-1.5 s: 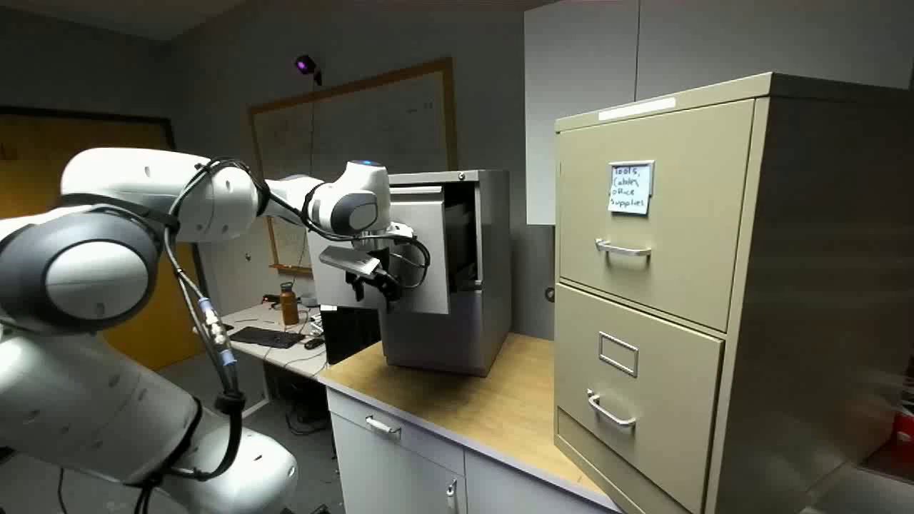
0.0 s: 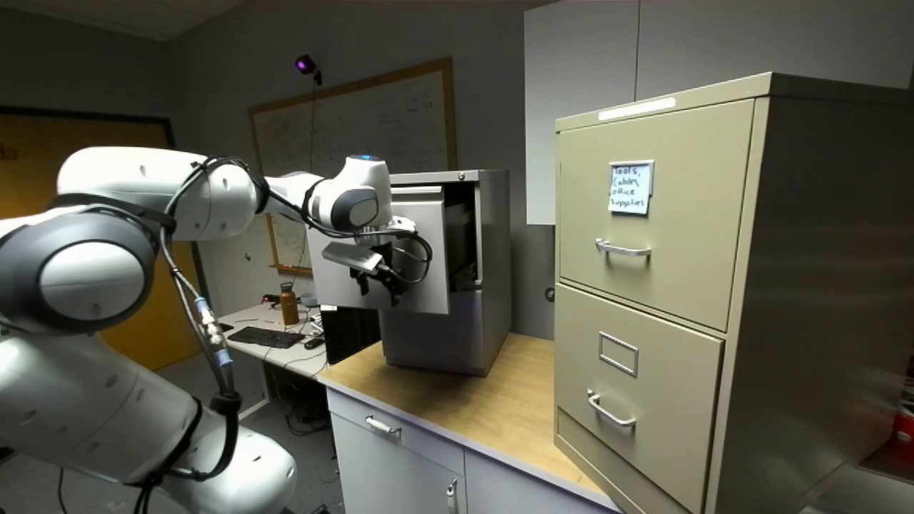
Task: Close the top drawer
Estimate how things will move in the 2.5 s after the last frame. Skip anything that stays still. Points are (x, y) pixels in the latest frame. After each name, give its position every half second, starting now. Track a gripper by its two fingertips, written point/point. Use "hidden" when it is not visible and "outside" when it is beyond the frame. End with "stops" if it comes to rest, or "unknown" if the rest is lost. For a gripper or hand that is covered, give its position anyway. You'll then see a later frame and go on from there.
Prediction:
gray metal cabinet drawer: (390, 248) (390, 248) (395, 246) (405, 242) (416, 238) (422, 235)
gripper: (395, 303)/(367, 293) (395, 280)/(377, 275) (394, 247)/(393, 247) (409, 225)/(409, 225) (423, 219)/(423, 219) (425, 211)/(425, 211)

